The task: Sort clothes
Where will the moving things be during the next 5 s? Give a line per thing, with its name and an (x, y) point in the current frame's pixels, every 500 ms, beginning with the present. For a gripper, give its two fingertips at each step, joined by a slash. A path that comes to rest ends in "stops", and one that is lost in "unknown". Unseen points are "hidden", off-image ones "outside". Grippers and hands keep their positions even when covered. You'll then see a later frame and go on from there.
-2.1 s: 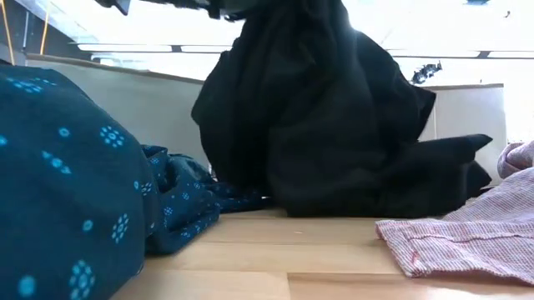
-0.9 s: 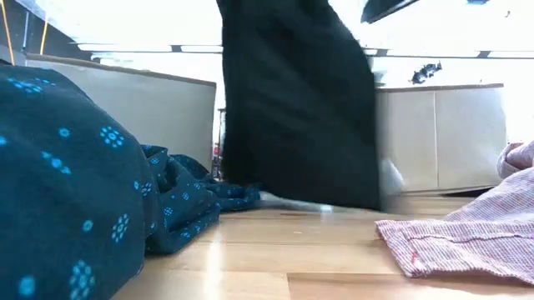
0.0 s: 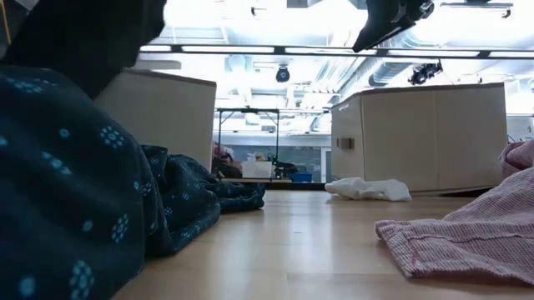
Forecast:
black garment: (88, 37) (133, 62) (113, 93) (96, 98) stops
robot's left gripper: outside outside (167, 64)/(167, 66) (165, 38)/(168, 35) (96, 14)/(85, 2) (27, 114)/(11, 119) (116, 72)/(113, 80) (66, 69)/(62, 69) (59, 125)/(59, 125) (108, 83)/(108, 83) (104, 73)/(104, 73)

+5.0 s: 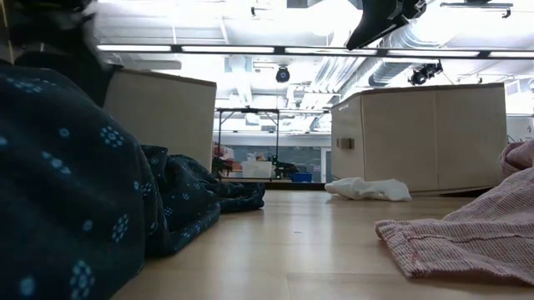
black garment: (96, 98) (96, 98) (98, 98) (98, 98) (103, 98) (106, 88) (106, 88) (105, 96) (104, 98) (109, 99) (114, 100)
beige fabric bin: (122, 132) (122, 132) (124, 132) (124, 132) (129, 133) (131, 133) (131, 133) (131, 133) (131, 133) (137, 133) (143, 133)
robot's left gripper: (104, 73)/(104, 73) (56, 119)/(56, 120) (83, 107)/(91, 108) (82, 118)/(95, 117) (98, 118)/(112, 121) (112, 78)/(119, 82) (127, 44)/(130, 47) (113, 51)/(114, 53) (48, 73)/(47, 71) (26, 100)/(32, 97) (50, 87)/(53, 79)

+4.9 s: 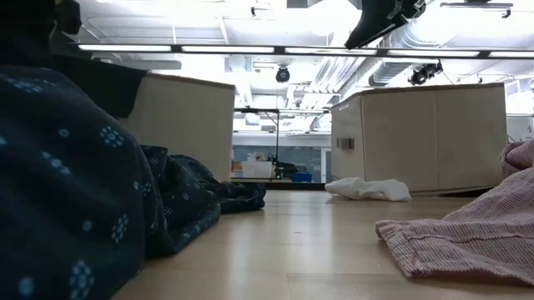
black garment: (114, 100) (114, 100) (129, 79) (127, 88) hidden hidden hidden hidden hidden hidden hidden
beige fabric bin: (143, 133) (143, 133) (143, 133) (143, 133) (143, 133) (143, 133) (142, 131) (147, 118) (150, 108) (127, 129) (134, 139)
robot's left gripper: (51, 90)/(55, 81) (37, 74)/(37, 74) (105, 13)/(105, 13) (112, 24)/(114, 22) (119, 4)/outside (161, 65)/(161, 62) (143, 99)/(142, 99) (145, 77)/(145, 77) (154, 64)/(154, 64) (131, 93)/(131, 93) (133, 111)/(133, 111)

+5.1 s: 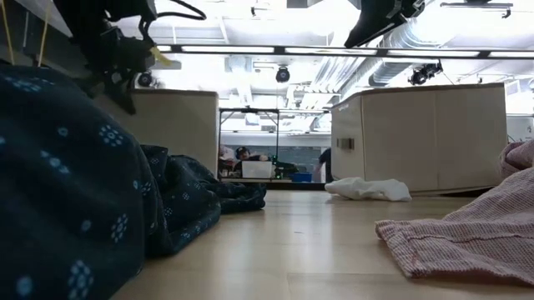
white sock: (369, 189) (369, 189) (369, 189) (364, 160) (357, 110) (360, 61) hidden hidden hidden hidden hidden
robot's left gripper: (133, 111)/(132, 112) (137, 77)/(133, 83) (133, 62)/(136, 60) (132, 74)/(133, 74) (132, 73)/(131, 72) (131, 72)/(130, 71) (131, 72)/(130, 71) (108, 73)/(102, 65) (29, 122)/(26, 118) (53, 158)/(55, 161) (64, 178)/(64, 178)
robot's right gripper: (348, 46)/(357, 44) (349, 47)/(357, 45) (356, 119)/(357, 115) (360, 193)/(361, 190) (327, 144)/(327, 144) (363, 36)/(363, 36) (389, 86)/(394, 83) (356, 76)/(363, 76) (297, 34)/(298, 42) (291, 55)/(291, 61) (291, 54)/(291, 61)

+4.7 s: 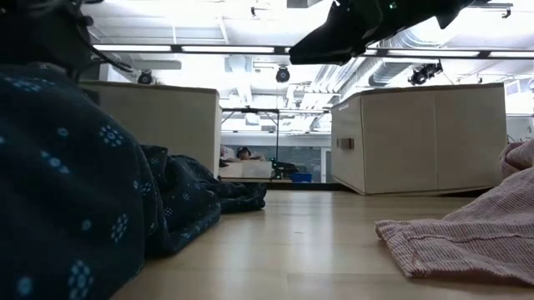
light grey sock: hidden hidden hidden hidden hidden (219, 17) (250, 133) (239, 168) (219, 170) (223, 146) (227, 122)
teal patterned garment: (88, 187) (88, 187) (88, 187) (88, 187) (88, 187) (117, 163) (102, 182) stops
robot's left gripper: (53, 173)/(56, 176) (110, 135)/(110, 135) (89, 131)/(89, 131) (52, 187)/(60, 191) (109, 147)/(110, 148) (218, 24)/(218, 24) (246, 141)/(245, 141) (234, 148)/(227, 140) (192, 120)/(192, 118) (168, 122)/(173, 123) (168, 120)/(174, 122)
robot's right gripper: (291, 54)/(291, 61) (292, 51)/(291, 57) (294, 47)/(292, 54) (294, 47)/(292, 54) (291, 50)/(290, 57) (278, 86)/(278, 91) (307, 107)/(308, 111) (261, 156)/(257, 160) (213, 155)/(215, 152) (192, 161)/(196, 159) (235, 99)/(235, 99)

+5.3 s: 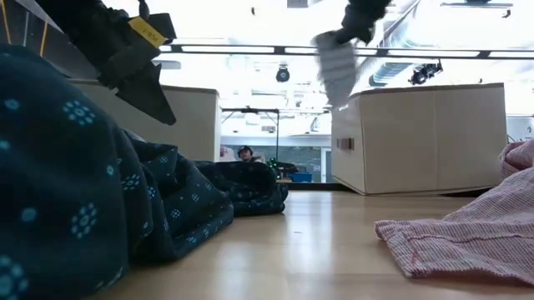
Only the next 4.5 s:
light grey sock: (337, 67) (390, 85) hidden hidden hidden hidden hidden hidden hidden hidden
teal patterned garment: (98, 183) (98, 183) (98, 183) (98, 183) (106, 181) (195, 157) (297, 135) (285, 150) (272, 165) (267, 170)
robot's left gripper: (168, 120)/(174, 122) (169, 120)/(174, 122) (155, 116)/(157, 115) (67, 86)/(59, 74) (83, 79)/(81, 72) (139, 37)/(141, 34) outside/(154, 1) (146, 1)/(155, 1) (147, 4)/(155, 3) (157, 8)/(164, 5)
robot's right gripper: (337, 43)/(337, 43) (393, 69)/(398, 64) (332, 51)/(335, 56) (238, 68)/(237, 73) (218, 197)/(212, 190) (279, 98)/(279, 97) outside (287, 6)/(287, 6) (275, 120)/(272, 125) (300, 53)/(295, 60)

